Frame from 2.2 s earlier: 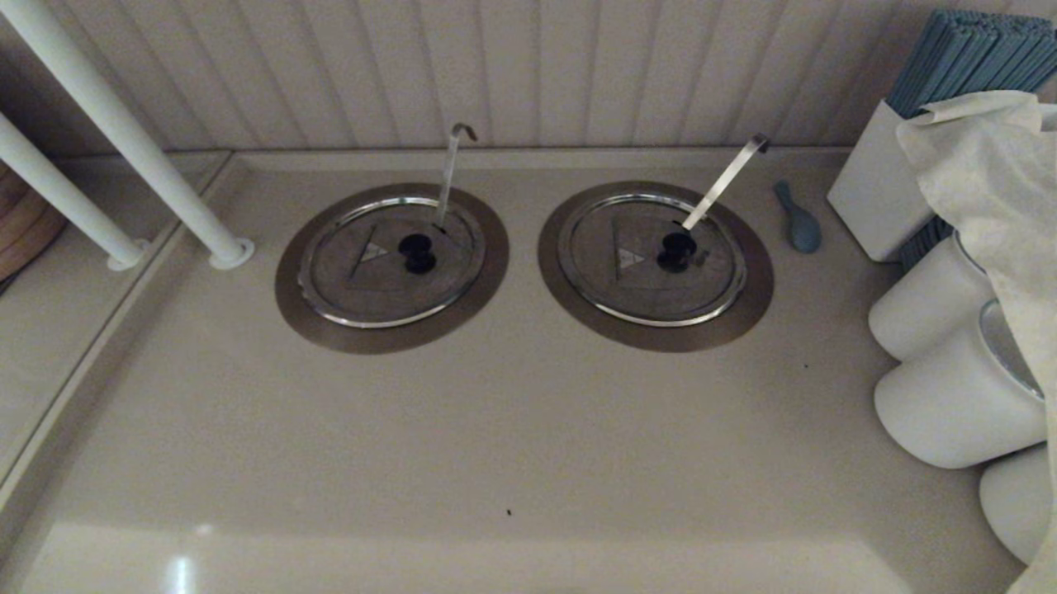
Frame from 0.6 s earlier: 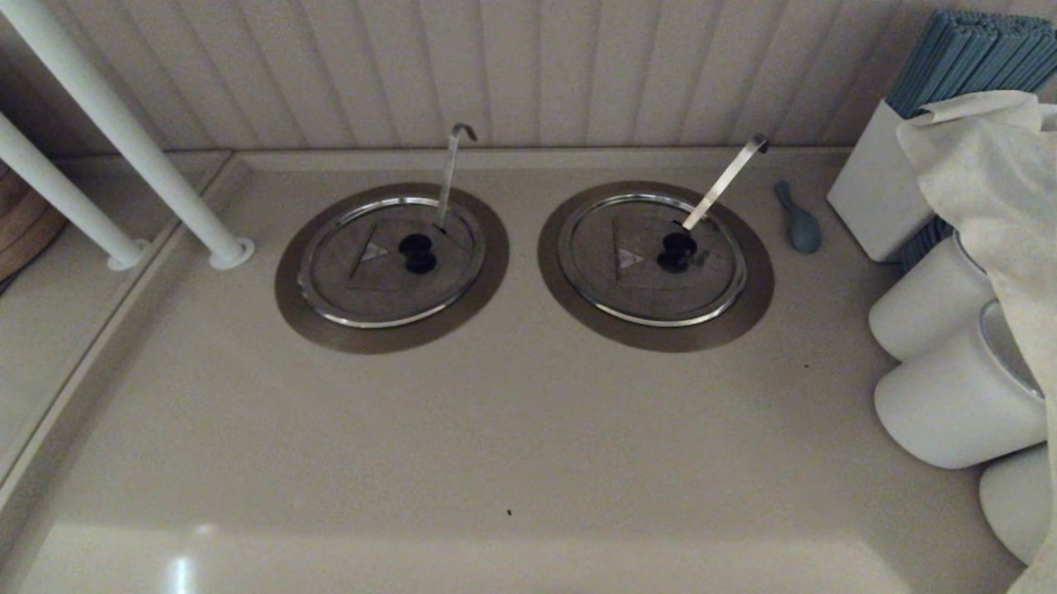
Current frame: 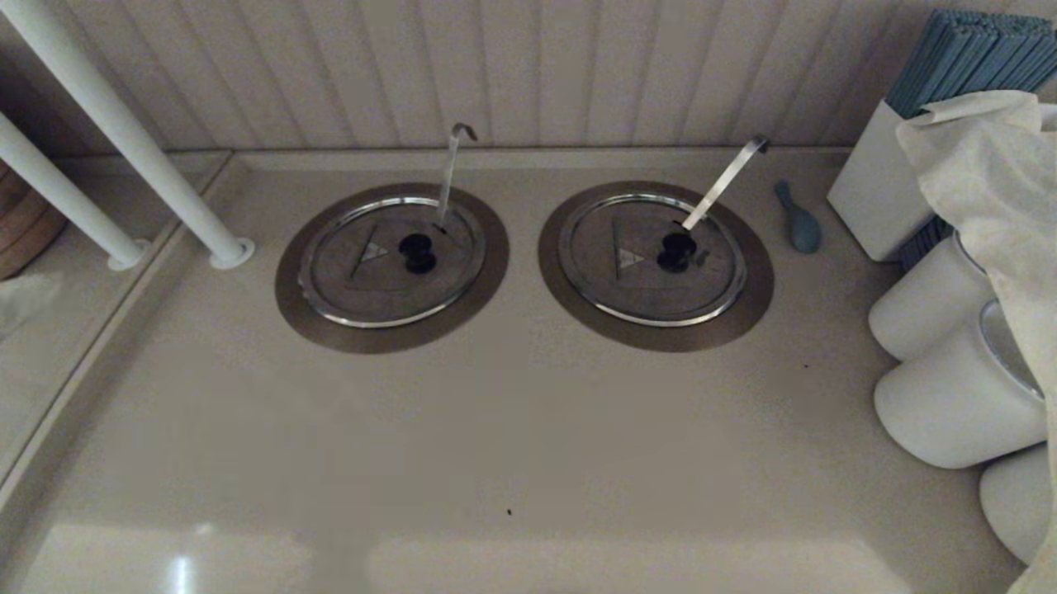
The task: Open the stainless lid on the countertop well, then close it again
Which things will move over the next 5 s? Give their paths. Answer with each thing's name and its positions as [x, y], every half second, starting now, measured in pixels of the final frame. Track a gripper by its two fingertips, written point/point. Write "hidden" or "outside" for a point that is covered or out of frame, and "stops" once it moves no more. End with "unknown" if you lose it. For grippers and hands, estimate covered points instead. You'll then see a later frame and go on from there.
robot's left gripper: [54, 281]/[59, 282] [349, 179]/[352, 179] [379, 221]/[388, 221] [362, 229]/[414, 227] [372, 239]/[434, 233] [383, 253]/[448, 249] [383, 251]/[449, 251] [374, 250]/[443, 255] [367, 243]/[438, 249] [360, 233]/[433, 238] [339, 220]/[416, 223]

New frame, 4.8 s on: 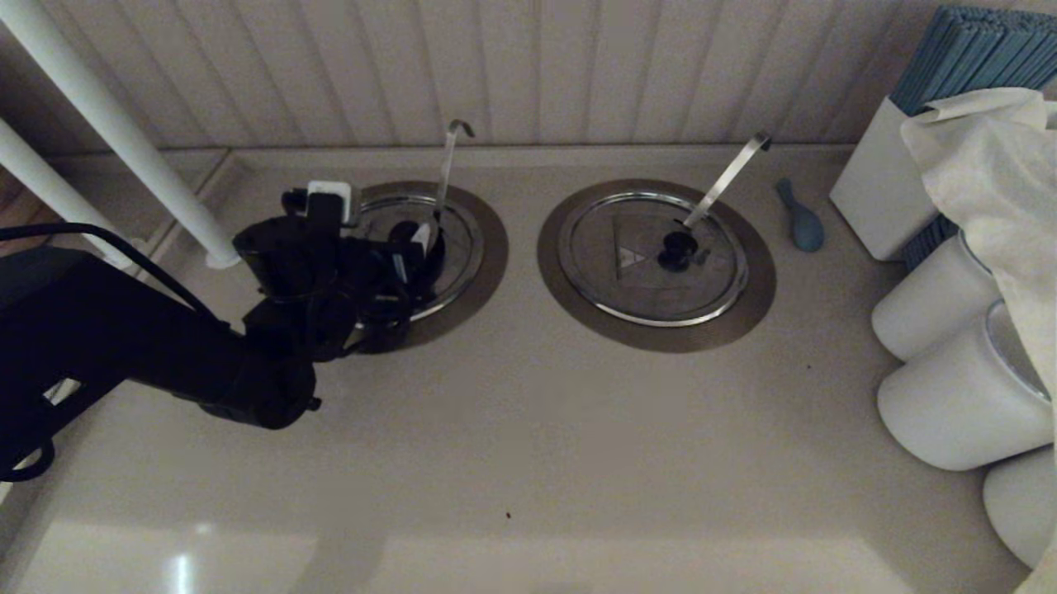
hinged stainless lid with black knob: [393, 248] [382, 243] [362, 235] [344, 230] [326, 226] [309, 237] [306, 246] stops
robot's left gripper: [351, 225]/[427, 230] [319, 211]/[398, 214] [283, 196]/[366, 198] [235, 186]/[322, 188] [184, 167]/[277, 168] [134, 139]/[231, 140] [165, 137]/[254, 129] [333, 160]/[409, 157] [388, 165]/[460, 169] [412, 189]/[479, 195] [426, 190]/[474, 193]

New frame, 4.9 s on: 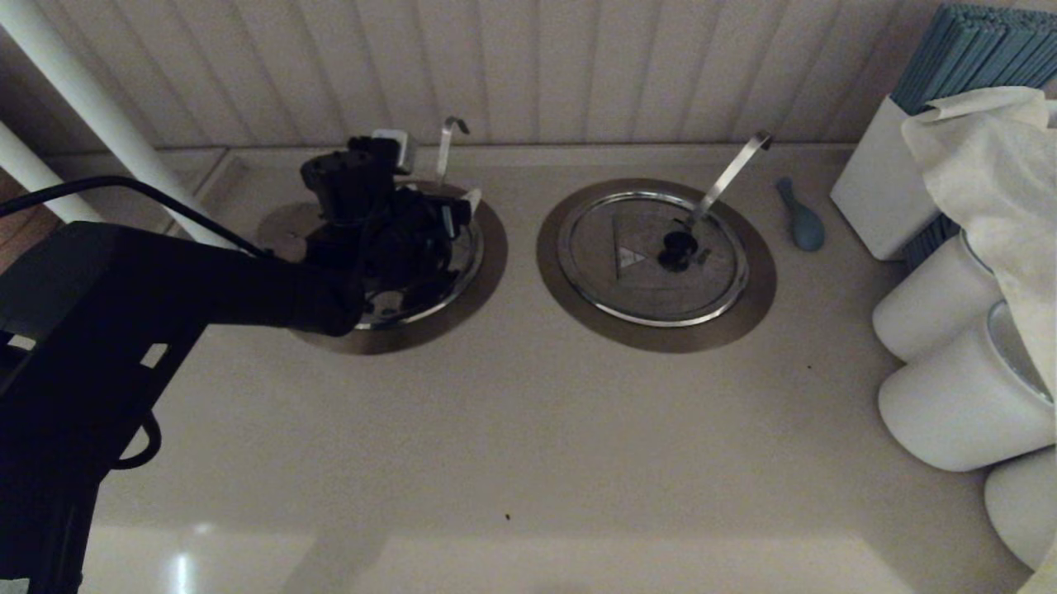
steel ladle with hooked handle: [441, 188] [446, 189] [426, 177] [391, 165] [370, 160] [369, 168] [361, 185] [357, 190] [369, 181] [363, 194] [354, 183]
robot's left gripper: [417, 186]/[479, 191] [449, 199]/[457, 200] [440, 185]/[444, 185] [412, 162]/[416, 162] [388, 153]/[392, 152] [395, 168]/[399, 167] [385, 186]/[389, 186] [372, 161]/[376, 161] [393, 167]/[396, 167] [385, 198]/[389, 198] [369, 175]/[374, 175]

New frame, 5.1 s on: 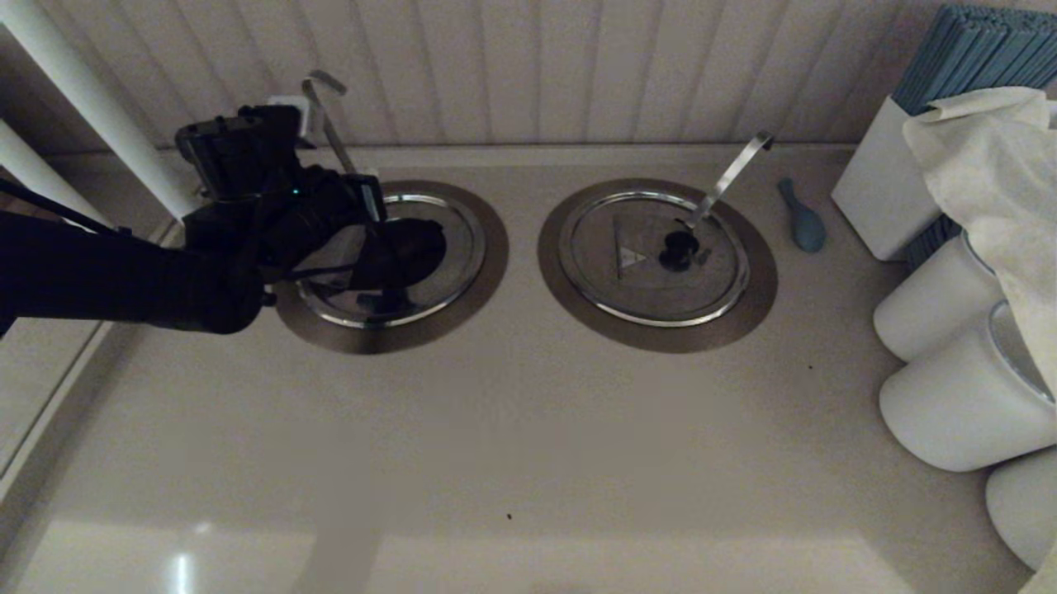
steel ladle with hooked handle: [352, 178] [364, 183] [348, 194] [366, 199] [407, 191] [430, 184] [436, 182] [445, 183] [452, 188] stops
robot's left gripper: [375, 172]/[379, 172] [398, 182]/[402, 182] [373, 201]/[377, 201] [390, 198]/[394, 198] [395, 204]/[432, 208] [387, 198]/[446, 200] [375, 194]/[444, 196] [341, 180]/[418, 181] [231, 180]/[316, 156] [234, 233]/[300, 189] [254, 250]/[316, 208]

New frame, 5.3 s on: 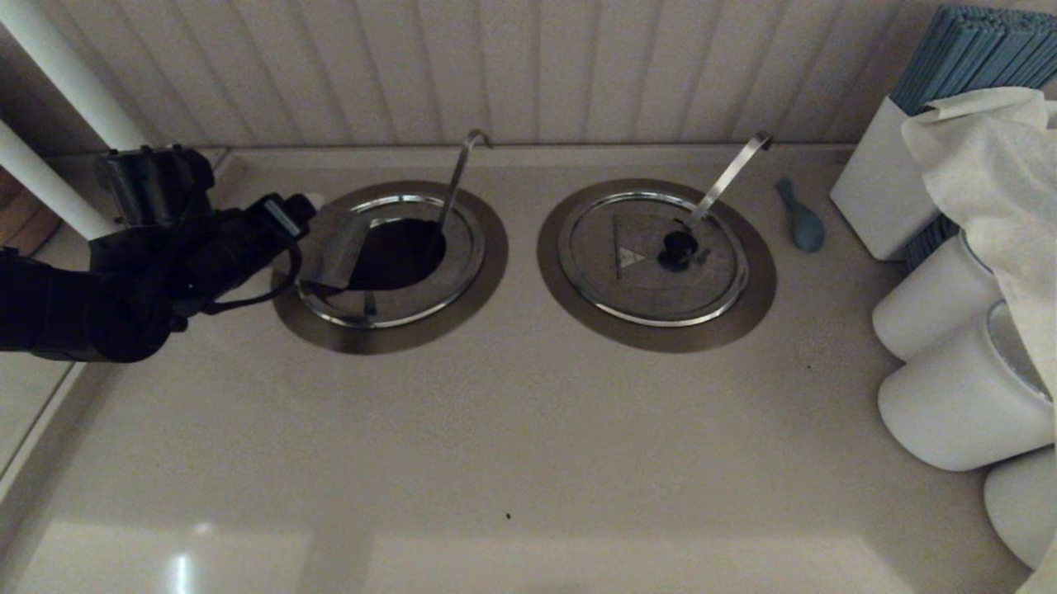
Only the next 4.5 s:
hinged stainless lid with black knob: [311, 246] [316, 240] [330, 232] [357, 236] [401, 256] stops
robot's left gripper: [258, 242]/[320, 199] [272, 229]/[335, 186] [288, 207]/[352, 160] [329, 218]/[395, 173] [341, 212]/[411, 165] [334, 220]/[378, 205] [158, 333]/[162, 333] outside outside outside

